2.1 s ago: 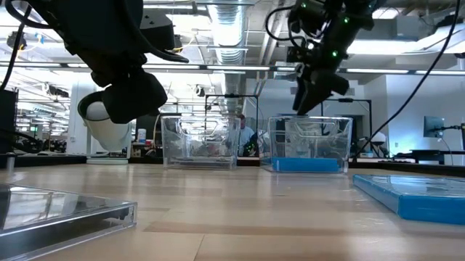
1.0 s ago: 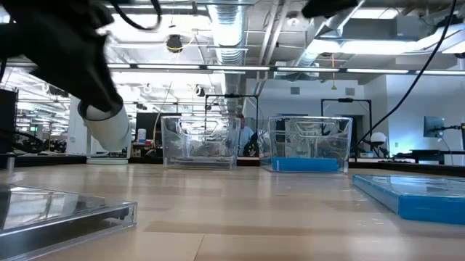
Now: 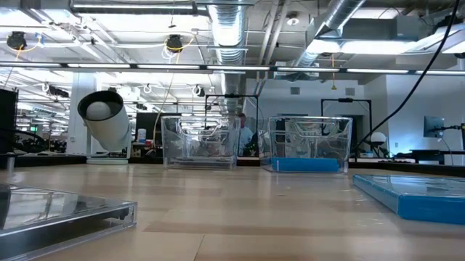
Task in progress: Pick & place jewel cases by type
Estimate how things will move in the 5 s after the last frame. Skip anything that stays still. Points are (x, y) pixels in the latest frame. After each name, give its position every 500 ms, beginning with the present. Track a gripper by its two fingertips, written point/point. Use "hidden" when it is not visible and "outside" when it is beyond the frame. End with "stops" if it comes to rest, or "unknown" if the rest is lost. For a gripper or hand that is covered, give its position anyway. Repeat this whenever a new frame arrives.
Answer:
clear CD jewel case: (35, 217) (36, 217) (44, 215) (93, 204) (174, 189) (190, 181) stops
robot's left gripper: outside outside outside outside (117, 219)/(89, 233) (170, 137)/(157, 141) (135, 110)/(132, 113) (137, 147)/(138, 136) (124, 167)/(131, 149) (135, 176)/(147, 152) (141, 174)/(156, 148)
robot's right gripper: outside outside outside outside outside outside/(327, 13) (274, 114)/(271, 115) (285, 132)/(281, 131) (292, 165)/(287, 162) (276, 190)/(273, 186) (272, 189)/(270, 185)

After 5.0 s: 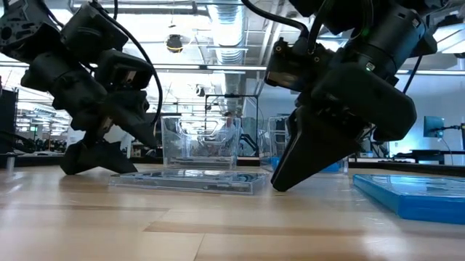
clear CD jewel case: (189, 181) (193, 181) (191, 181) (183, 181) (182, 180) (188, 175) (193, 169) (194, 167) (177, 165) (102, 169) (45, 170)
robot's left gripper: (141, 174)/(156, 148) (156, 175)/(172, 147) (150, 178)/(166, 150) (127, 176)/(144, 153) (141, 184)/(164, 157) (157, 163)/(176, 134) (159, 142)/(174, 110) (157, 140)/(168, 109) (152, 123)/(157, 84) (190, 83)/(197, 43) (108, 139)/(113, 126)
robot's right gripper: (272, 189)/(270, 185) (260, 185)/(261, 181) (265, 187)/(265, 183) (261, 185)/(261, 181) (259, 183)/(259, 180) (262, 184)/(262, 181) (262, 185)/(263, 181) (263, 185)/(263, 182) (263, 186)/(263, 182) (256, 182)/(258, 179) (257, 185)/(258, 181)

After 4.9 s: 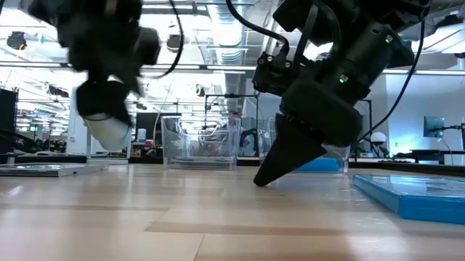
clear CD jewel case: (45, 170) (45, 170) (45, 170) (45, 170) (59, 174) (73, 178) (81, 181) (81, 181) (83, 181) (134, 181) (196, 181)
robot's left gripper: (139, 122)/(145, 95) (52, 132)/(54, 141) (45, 142)/(50, 152) (41, 151)/(44, 159) (49, 160)/(52, 167) (106, 162)/(106, 163) (96, 156)/(93, 157) (54, 165)/(35, 165) (56, 183)/(35, 186) (139, 164)/(128, 166) (135, 166)/(125, 164)
robot's right gripper: (256, 185)/(257, 181) (254, 184)/(255, 180) (253, 183)/(254, 179) (252, 182)/(254, 179) (252, 182)/(254, 179) (253, 183)/(254, 180) (254, 184)/(255, 180) (251, 179)/(249, 175) (241, 165)/(239, 164) (242, 164)/(239, 164) (258, 147)/(256, 142)

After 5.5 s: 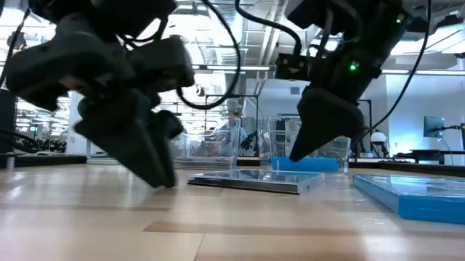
clear CD jewel case: (258, 181) (257, 181) (253, 181) (246, 181) (233, 182) stops
robot's left gripper: (171, 191)/(159, 190) (194, 201)/(189, 202) (190, 203)/(190, 202) (138, 219)/(135, 216) (60, 194)/(52, 198) (73, 193)/(66, 199) (120, 165)/(130, 155) (136, 184)/(160, 157) (149, 177)/(176, 143) (159, 174)/(187, 139) (160, 186)/(192, 150)
robot's right gripper: (292, 159)/(294, 155) (309, 166)/(311, 161) (313, 181)/(314, 176) (320, 186)/(319, 181) (322, 189)/(316, 185) (316, 180)/(311, 178) (323, 183)/(318, 179) (320, 185)/(316, 181) (310, 188)/(307, 184) (302, 186)/(299, 182) (294, 184)/(292, 180)

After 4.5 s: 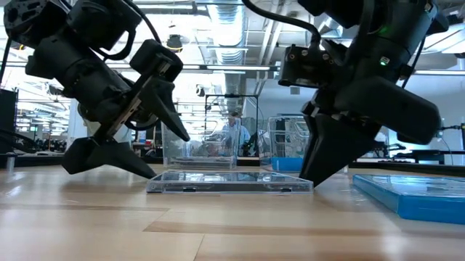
clear CD jewel case: (230, 182) (231, 182) (235, 183) (238, 183) (242, 162) (247, 136) (252, 126) (255, 125) (255, 122) (244, 127) (233, 134)
robot's left gripper: (159, 174)/(187, 139) (160, 186)/(192, 150) (183, 173)/(209, 132) (180, 170)/(202, 130) (198, 85)/(208, 29) (187, 117)/(201, 73) (186, 124)/(201, 84) (195, 119)/(211, 81) (204, 107)/(217, 70) (211, 96)/(222, 56) (200, 113)/(212, 85)
robot's right gripper: (302, 186)/(299, 182) (294, 184)/(292, 180) (297, 184)/(295, 181) (296, 184)/(294, 181) (295, 183)/(293, 180) (276, 172)/(275, 170) (280, 174)/(279, 172) stops

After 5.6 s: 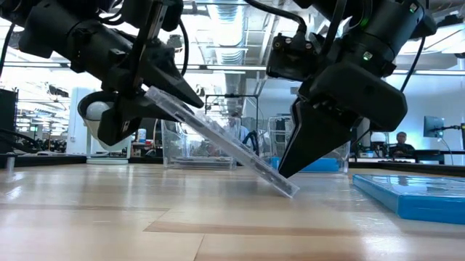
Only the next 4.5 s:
clear CD jewel case: (220, 142) (222, 142) (225, 143) (229, 127) (232, 97) (223, 64) (208, 64) (204, 93) (205, 116) (208, 130)
robot's left gripper: (199, 114)/(203, 104) (196, 119)/(200, 112) (198, 118)/(201, 113) (201, 112)/(202, 109) (210, 66)/(211, 64) (200, 20)/(200, 19) (188, 48)/(189, 46) (178, 75)/(179, 74) (195, 95)/(196, 93) (197, 110)/(198, 109)
robot's right gripper: (280, 175)/(279, 172) (275, 157)/(274, 154) (276, 120)/(276, 117) (309, 111)/(308, 107) (325, 119)/(324, 115) (324, 119)/(323, 115) (323, 120)/(322, 115) (324, 130)/(323, 126) (322, 132)/(322, 128) (331, 133)/(331, 129)

